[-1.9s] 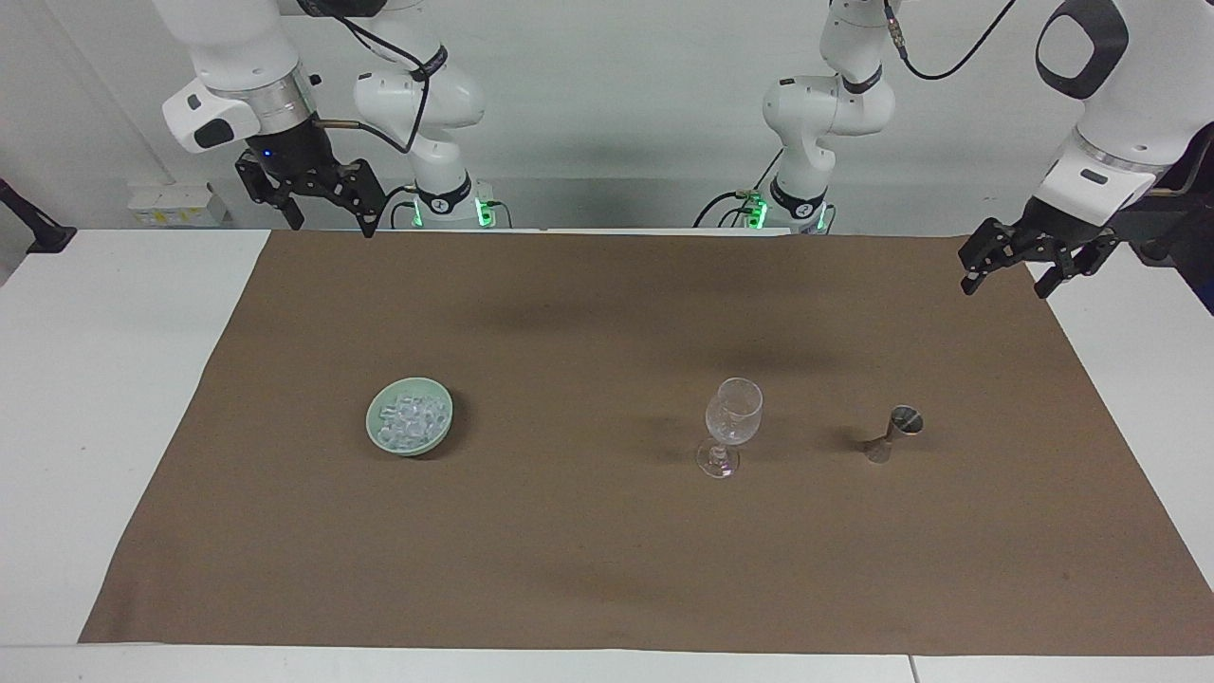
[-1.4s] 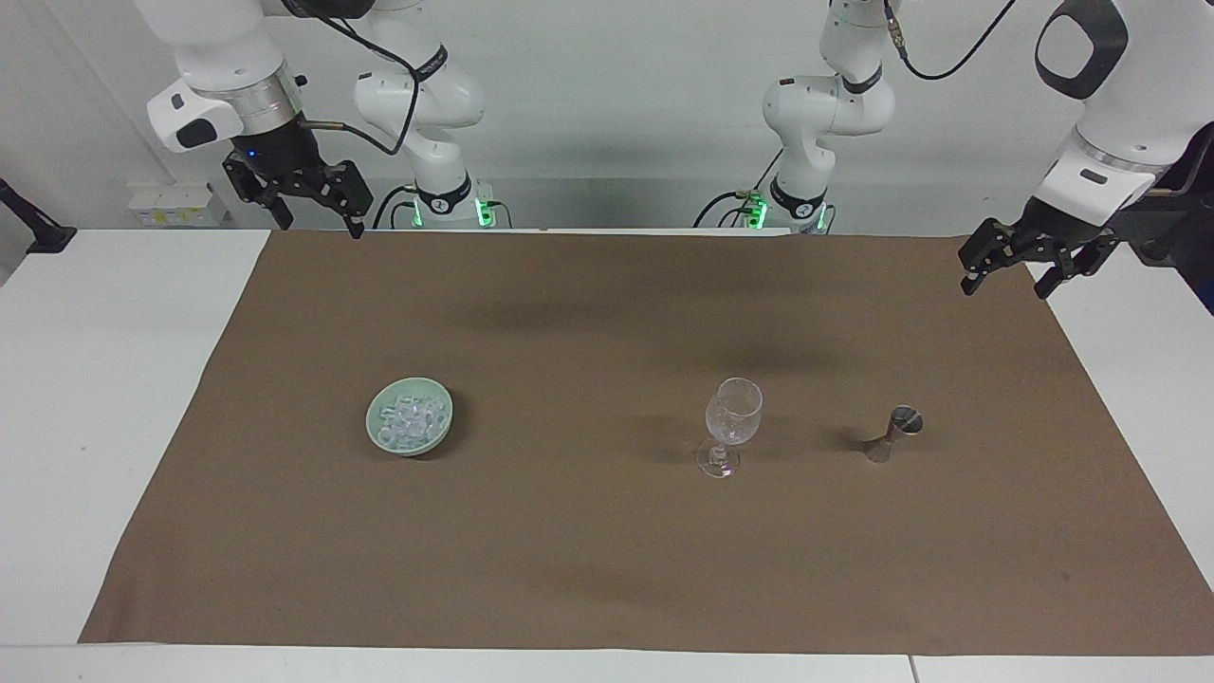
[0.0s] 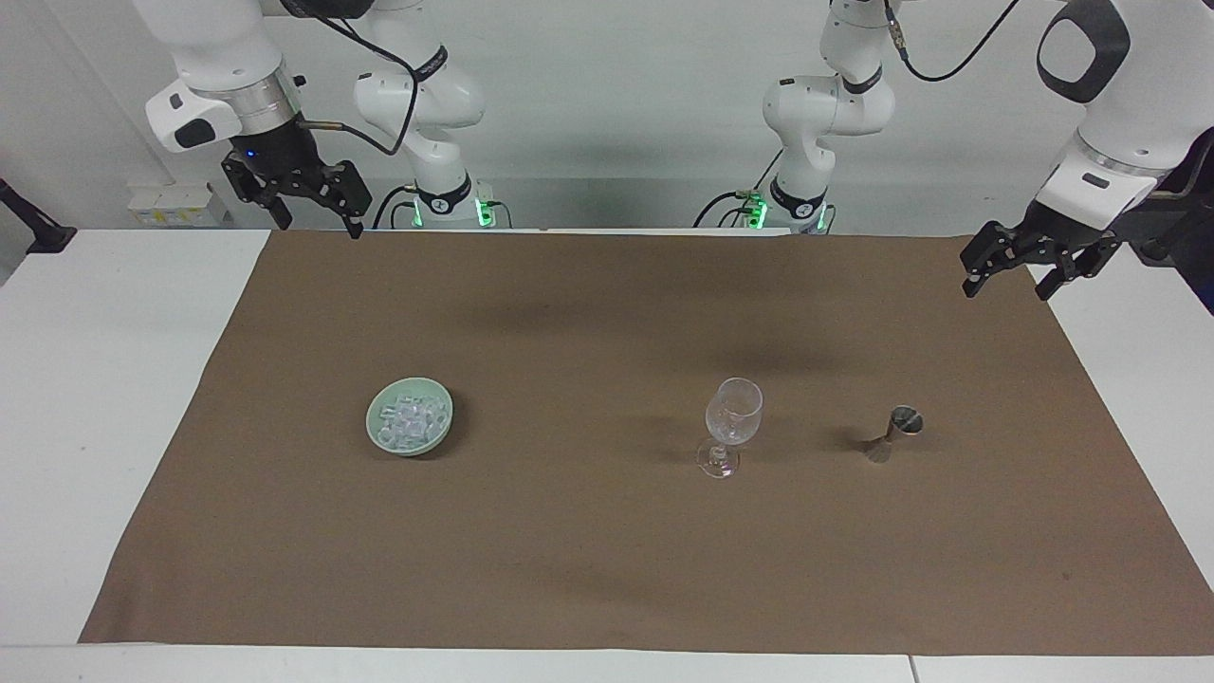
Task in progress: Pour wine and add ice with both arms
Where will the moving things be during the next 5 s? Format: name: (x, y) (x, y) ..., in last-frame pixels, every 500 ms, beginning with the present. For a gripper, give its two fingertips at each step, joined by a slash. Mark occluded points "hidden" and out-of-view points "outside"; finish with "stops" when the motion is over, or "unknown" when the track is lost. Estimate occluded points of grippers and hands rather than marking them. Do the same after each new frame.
right gripper: (969, 298)/(1043, 300) (965, 307)/(1039, 311) (950, 307)/(1022, 309) (940, 309)/(1011, 311) (936, 313)/(1006, 317) (964, 323)/(1031, 346) (961, 344)/(1010, 394) (952, 374)/(986, 435) (934, 397)/(963, 456) (910, 410)/(934, 467) (897, 411)/(920, 470)

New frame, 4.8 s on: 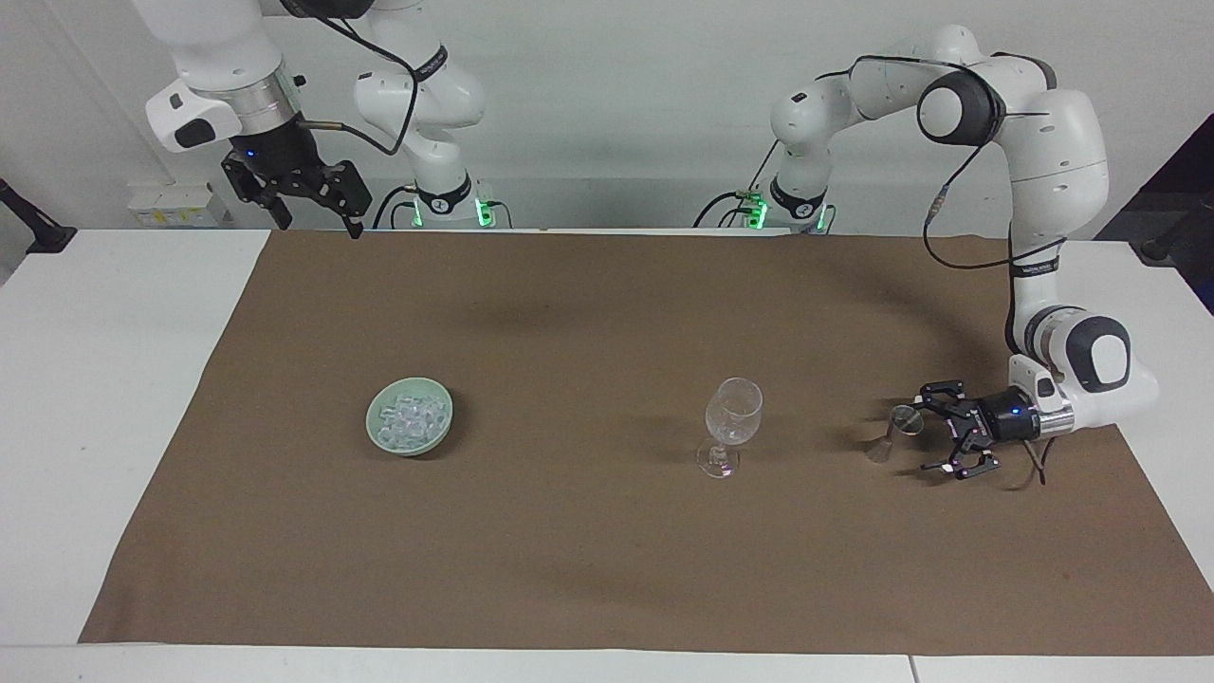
metal jigger: (893, 434) (893, 434) (893, 434) (893, 434) (893, 434) (893, 434) (893, 434) (895, 434) (895, 426) (901, 404) (858, 395)
right gripper: (899, 410)/(922, 469) (895, 412)/(918, 471) (884, 412)/(907, 471) (879, 415)/(900, 469) (875, 422)/(892, 464) (876, 425)/(892, 461) (880, 427)/(892, 455) (882, 430)/(892, 448) (880, 422)/(890, 439) (886, 402)/(896, 419) (845, 393)/(855, 410)

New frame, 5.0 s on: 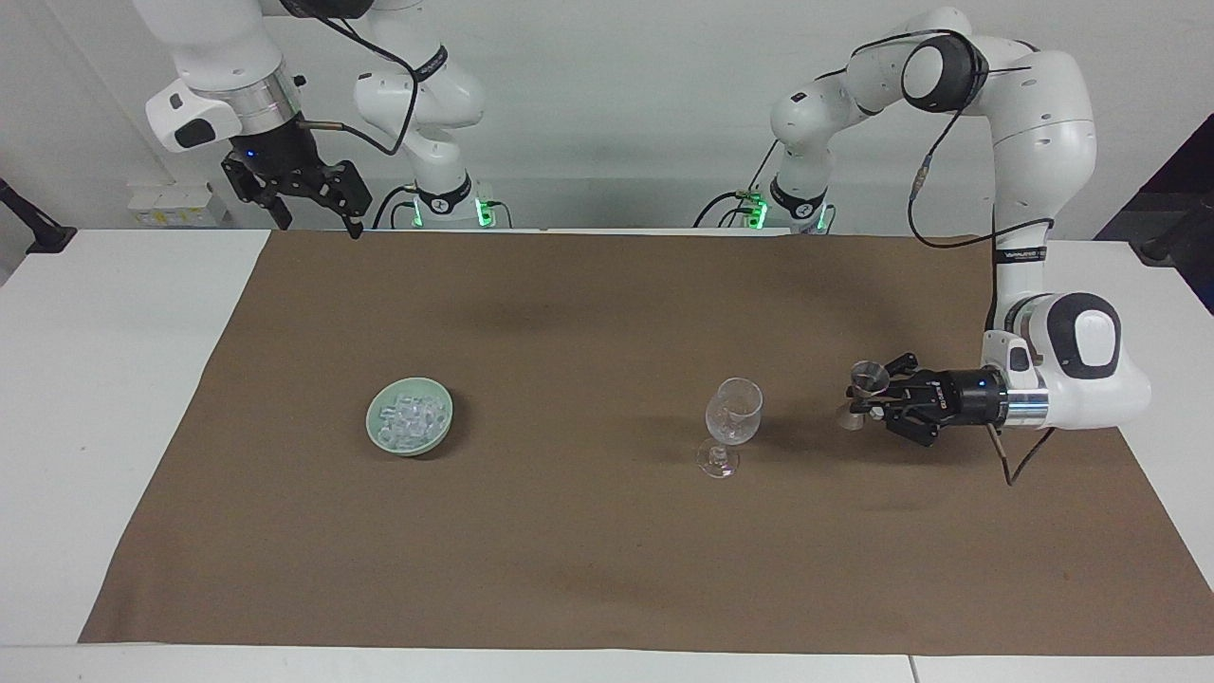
metal jigger: (861, 395) (797, 400) (801, 394) (803, 388) (805, 393) (797, 395) (793, 393) (783, 393) stops
right gripper: (848, 393)/(857, 410) (787, 395)/(795, 414) (791, 389)/(797, 408) (793, 384)/(799, 403) (795, 387)/(801, 406) (787, 389)/(793, 408) (783, 387)/(793, 406) (780, 387)/(787, 406) stops

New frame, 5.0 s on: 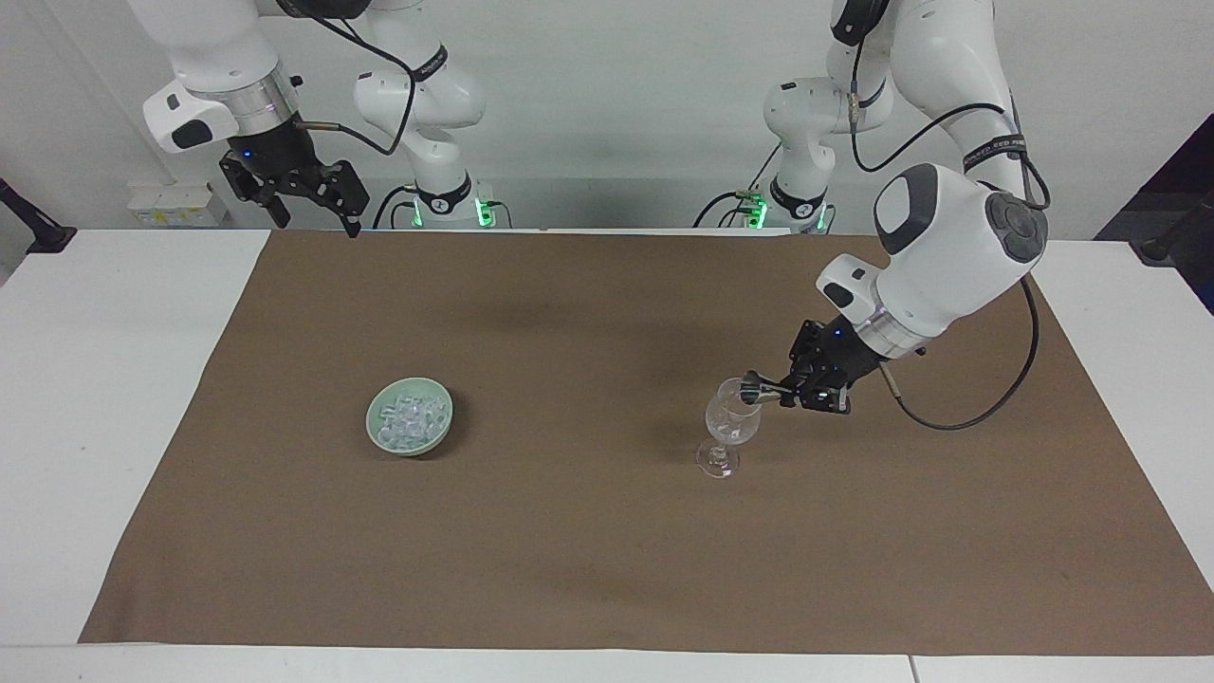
metal jigger: (776, 393) (780, 391) (778, 389) (778, 387) (772, 385) (772, 385) (776, 385) (797, 387) (873, 380) (945, 397) (959, 417)
left gripper: (283, 228)/(353, 237) (285, 230)/(357, 239) (290, 230)/(360, 237) (292, 230)/(362, 237) (292, 230)/(364, 237) (294, 236)/(366, 244) (304, 249)/(376, 257) (310, 274)/(382, 282) (322, 315)/(390, 320) (352, 363)/(415, 369) (365, 399)/(424, 403)
right gripper: (774, 385)/(783, 402) (780, 385)/(789, 402) (780, 383)/(789, 398) (780, 381)/(789, 397) (774, 381)/(783, 397) (774, 381)/(783, 397) (778, 381)/(788, 397) (799, 379)/(809, 396) (873, 374)/(880, 393) (933, 393)/(942, 412) (937, 412)/(947, 431)

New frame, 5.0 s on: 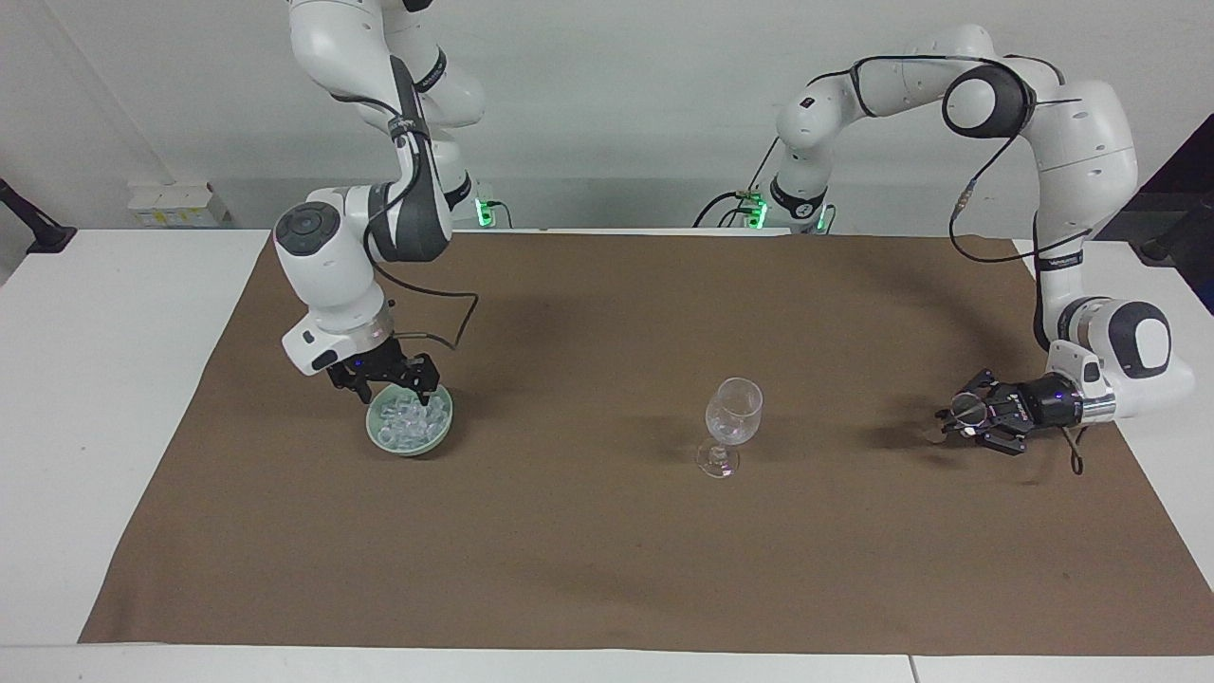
metal jigger: (960, 419) (949, 421) (940, 421) stops
clear ice cube: (400, 414) (400, 414) (400, 414) (395, 410) (372, 382) (363, 333) (433, 310) (539, 301) (628, 311) (690, 337) (725, 365)
left gripper: (366, 402)/(425, 406) (383, 412)/(425, 413) (392, 412)/(416, 412) (385, 407)/(406, 410) (362, 379)/(385, 382) (354, 329)/(378, 333) (421, 306)/(447, 308) (528, 296)/(553, 299) (620, 306)/(644, 310) (682, 331)/(706, 337) (717, 359)/(741, 365)
right gripper: (937, 414)/(947, 433) (930, 416)/(938, 435) (923, 418)/(931, 436) (919, 419)/(927, 436) (916, 419)/(926, 436) (914, 417)/(922, 436) (913, 416)/(923, 439) (922, 408)/(934, 439) (953, 392)/(969, 429) (990, 358)/(1012, 398) (980, 308)/(1012, 355)

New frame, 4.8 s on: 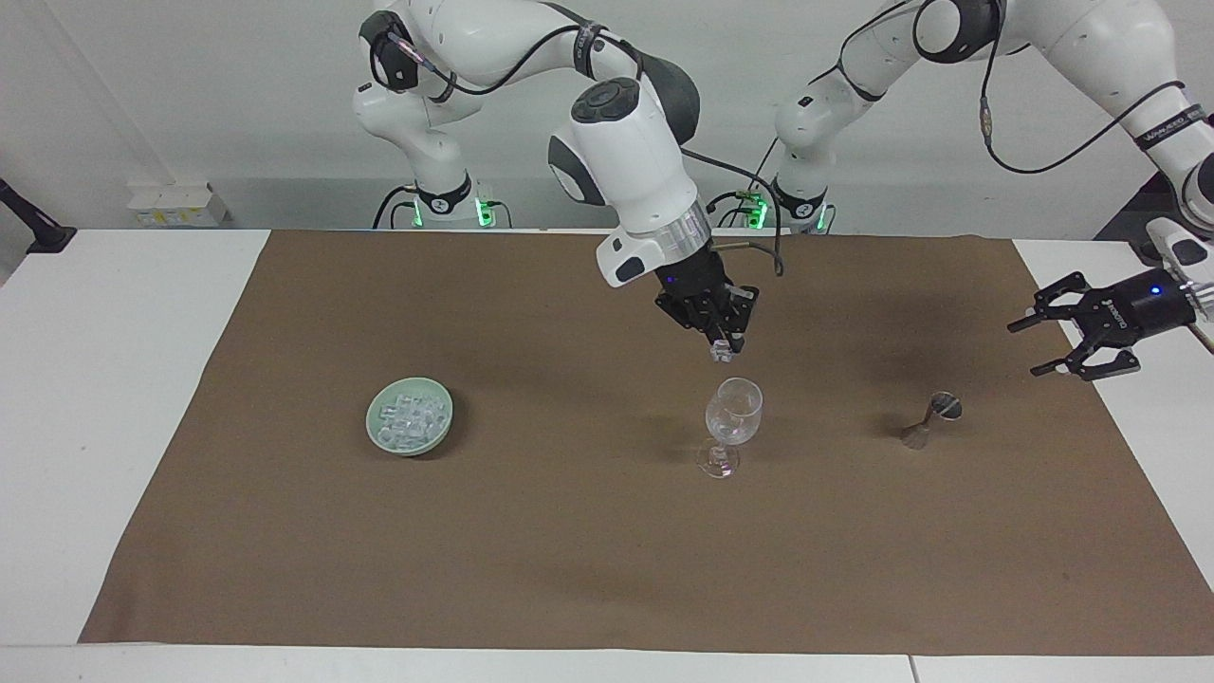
clear ice cube: (723, 351) (728, 381) (736, 385) (733, 415) (732, 428) stops
left gripper: (713, 345)/(738, 351) (721, 374)/(744, 381) (726, 379)/(749, 385) (726, 381)/(752, 387) (707, 376)/(751, 381) (630, 337)/(693, 345) (511, 295)/(581, 303) (402, 269)/(476, 275) (371, 265)/(445, 272) (348, 262)/(423, 270) (338, 256)/(415, 262)
right gripper: (1007, 328)/(1032, 372) (950, 285)/(990, 336) (918, 304)/(989, 330) (938, 306)/(1010, 315) (943, 306)/(1016, 308) (936, 298)/(1011, 299) (937, 291)/(1012, 292) (942, 290)/(1016, 290) (934, 289)/(1008, 292) (924, 288)/(1000, 292) (924, 286)/(1000, 289)

